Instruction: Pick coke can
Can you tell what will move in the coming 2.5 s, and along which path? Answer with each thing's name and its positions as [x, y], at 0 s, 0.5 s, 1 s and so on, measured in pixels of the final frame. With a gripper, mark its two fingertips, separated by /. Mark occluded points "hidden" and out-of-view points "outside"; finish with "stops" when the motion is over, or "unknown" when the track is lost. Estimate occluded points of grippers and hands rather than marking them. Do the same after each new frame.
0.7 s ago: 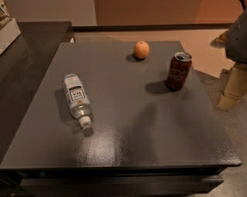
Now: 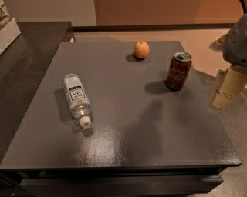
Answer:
robot gripper: [213, 110]/[210, 47] [200, 101]/[208, 50] [192, 91]/[203, 48] [184, 85]/[197, 47] [178, 82]/[186, 53] [175, 75]/[182, 56]

